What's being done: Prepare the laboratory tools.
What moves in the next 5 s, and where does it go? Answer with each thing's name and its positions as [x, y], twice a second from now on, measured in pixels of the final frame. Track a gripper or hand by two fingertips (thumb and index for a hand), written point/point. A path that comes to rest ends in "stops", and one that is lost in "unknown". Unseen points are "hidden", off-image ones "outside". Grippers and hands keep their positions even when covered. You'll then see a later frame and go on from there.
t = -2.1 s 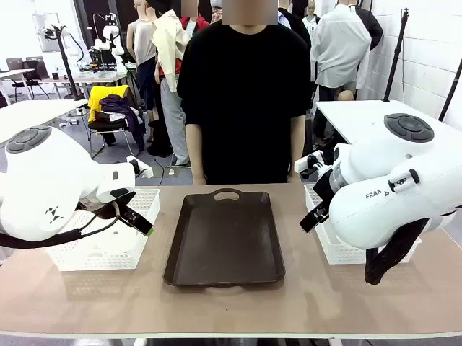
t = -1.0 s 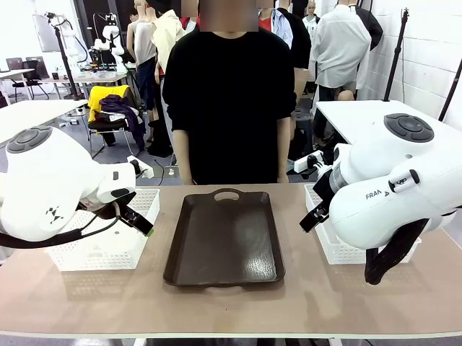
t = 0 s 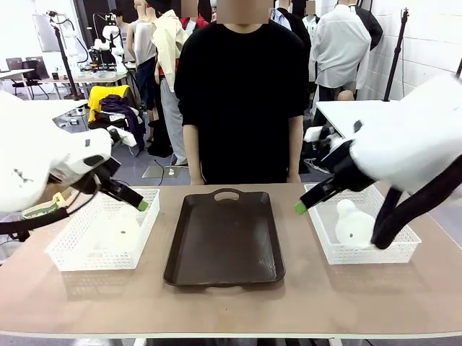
hand on the left: [204, 192]/[200, 203] [205, 192]/[201, 203] [205, 192]/[201, 203] [207, 192]/[203, 203] [215, 191]/[210, 202] [218, 189]/[214, 201] [218, 189]/[214, 201] stops
hand on the right: [287, 187]/[290, 200] [287, 187]/[291, 200] [288, 187]/[291, 199] [297, 180]/[303, 188] [327, 161]/[338, 158] [319, 161]/[331, 179] [317, 162]/[331, 183] [316, 163]/[331, 183] [314, 162]/[328, 181] [312, 159]/[326, 177] [310, 155]/[324, 172]
robot's left gripper: [144, 208]/[122, 197] [124, 182]/[117, 187] [96, 175]/[101, 194] [81, 173]/[92, 196] [88, 176]/[95, 197] [84, 176]/[94, 198] stops
robot's right gripper: [321, 199]/[299, 209] [354, 180]/[352, 167] [363, 197]/[365, 175] [369, 194]/[373, 170] [369, 194]/[373, 170] [370, 194]/[374, 170] [369, 194]/[373, 170] [370, 194]/[373, 170] [372, 192]/[372, 170] [389, 164]/[366, 149] [380, 182]/[348, 175]

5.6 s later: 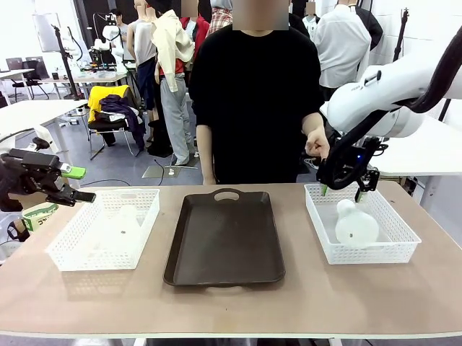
hand on the right: [308, 151]/[323, 166] [306, 151]/[321, 169] [305, 152]/[319, 172] [300, 157]/[310, 167] [299, 173]/[304, 180] [300, 183]/[304, 194] [298, 185]/[302, 196] stops
robot's right gripper: [355, 201]/[324, 194] [363, 200]/[332, 194] [362, 206]/[332, 201] [361, 212]/[331, 208] [357, 214]/[338, 212] [359, 214]/[341, 212] [358, 214]/[341, 212] [358, 214]/[341, 212] [358, 214]/[341, 212] [358, 214]/[341, 212] [363, 209]/[345, 206]

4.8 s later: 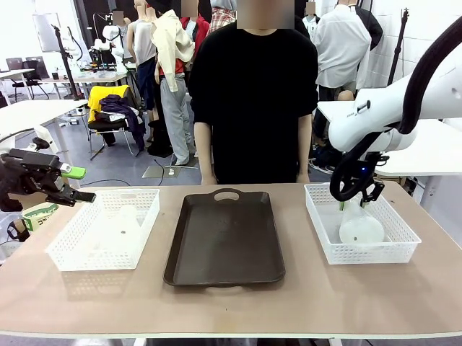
translucent plastic conical flask: [359, 224] [365, 220] [371, 216] [376, 213] [375, 213] [375, 208] [359, 180] [300, 166] [262, 185] [247, 205] [248, 207]
hand on the left: [217, 187]/[212, 199] [220, 182]/[215, 194] [224, 176]/[218, 188] [227, 173]/[220, 186] [227, 178]/[220, 192] [224, 177]/[218, 191] [221, 178]/[214, 191] [214, 180]/[204, 188] [189, 169]/[180, 173] [183, 124]/[155, 80] [199, 107]/[178, 67]
hand on the right: [297, 185]/[300, 196] [297, 184]/[301, 196] [298, 184]/[301, 196] [298, 184]/[302, 195] [299, 184]/[302, 195] [298, 184]/[302, 195] [296, 184]/[299, 196] [295, 184]/[299, 195] [300, 182]/[304, 194] [303, 180]/[308, 191] [301, 180]/[306, 190]
robot's right gripper: [359, 212]/[342, 210] [369, 201]/[351, 198] [373, 192]/[354, 189] [372, 190]/[354, 188] [372, 191]/[354, 188] [373, 189]/[354, 186] [362, 153]/[343, 153] [300, 136]/[282, 138] [253, 155]/[237, 159] [238, 178]/[222, 182] [239, 180]/[224, 184]

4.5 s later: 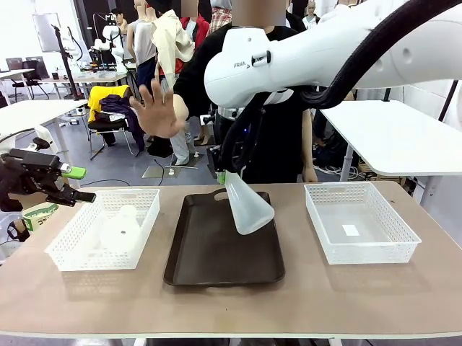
translucent plastic conical flask: [247, 205] [248, 207] [245, 209] [244, 209] [243, 210] [242, 210] [241, 210] [240, 210] [238, 207] [235, 204] [235, 198]
hand on the left: [183, 124]/[155, 80] [199, 107]/[178, 67] [196, 109]/[177, 69] [197, 116]/[179, 77] [198, 123]/[182, 86] [193, 124]/[183, 150] [178, 149]/[173, 141] [178, 169]/[175, 151] [188, 166]/[183, 159] [197, 164]/[191, 167] [203, 169]/[196, 177]
hand on the right: [303, 180]/[308, 191] [301, 180]/[306, 190] [297, 180]/[302, 190] [295, 180]/[300, 190] [292, 180]/[297, 190] [291, 180]/[296, 190] [293, 181]/[298, 191] [301, 181]/[306, 192] [300, 181]/[305, 192] [299, 182]/[303, 193] [296, 182]/[301, 192]

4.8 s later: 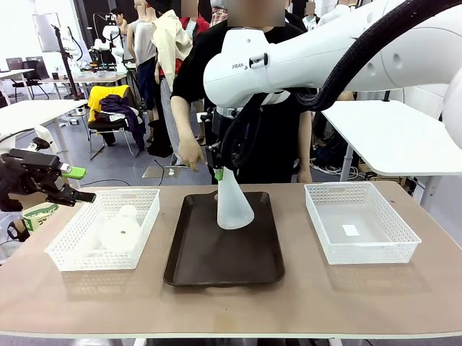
translucent plastic conical flask: [233, 202] [237, 192] [214, 192] [217, 196] [213, 201] stops
hand on the left: [203, 162]/[196, 172] [204, 178]/[196, 185] [201, 182]/[195, 187] [201, 183]/[195, 191] [202, 187]/[197, 198] [203, 188]/[198, 200] [203, 188]/[199, 200] [202, 189]/[197, 200] [200, 189]/[196, 200] [199, 188]/[194, 200] [196, 187]/[191, 200]
hand on the right: [298, 182]/[302, 193] [294, 181]/[298, 191] [290, 180]/[295, 190] [290, 180]/[295, 190] [291, 180]/[295, 190] [291, 180]/[295, 190] [291, 180]/[295, 190] [290, 181]/[295, 191] [289, 182]/[293, 192] [286, 182]/[291, 192] [282, 184]/[286, 194]
robot's right gripper: [234, 175]/[219, 179] [237, 166]/[226, 173] [221, 167]/[212, 174] [221, 172]/[214, 179] [216, 175]/[210, 182] [208, 180]/[204, 188] [210, 180]/[206, 188] [216, 173]/[209, 187] [225, 174]/[217, 188] stops

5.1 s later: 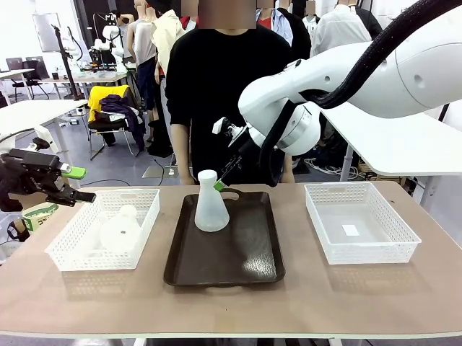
hand on the left: [195, 187]/[190, 200] [196, 186]/[190, 199] [198, 184]/[193, 197] [200, 175]/[196, 188] [192, 141]/[193, 152] [179, 137]/[173, 149] [162, 155]/[142, 168] [157, 163]/[132, 176] [157, 163]/[133, 176] [159, 164]/[135, 176] [161, 165]/[137, 178]
hand on the right: [281, 184]/[285, 195] [281, 184]/[285, 195] [285, 184]/[289, 195] [295, 184]/[299, 195] [300, 184]/[304, 195] stops
robot's left gripper: [84, 176]/[93, 198] [84, 176]/[93, 198] [84, 176]/[93, 198] [84, 176]/[93, 198] [84, 176]/[93, 198] [84, 176]/[93, 198] [84, 176]/[93, 198] [84, 176]/[93, 198] [85, 140]/[78, 156] [118, 164]/[93, 171] [115, 183]/[84, 187]
robot's right gripper: [225, 174]/[216, 188] [225, 174]/[216, 188] [227, 177]/[218, 189] [280, 164]/[269, 173] [356, 181]/[333, 190] [370, 194]/[343, 199] stops

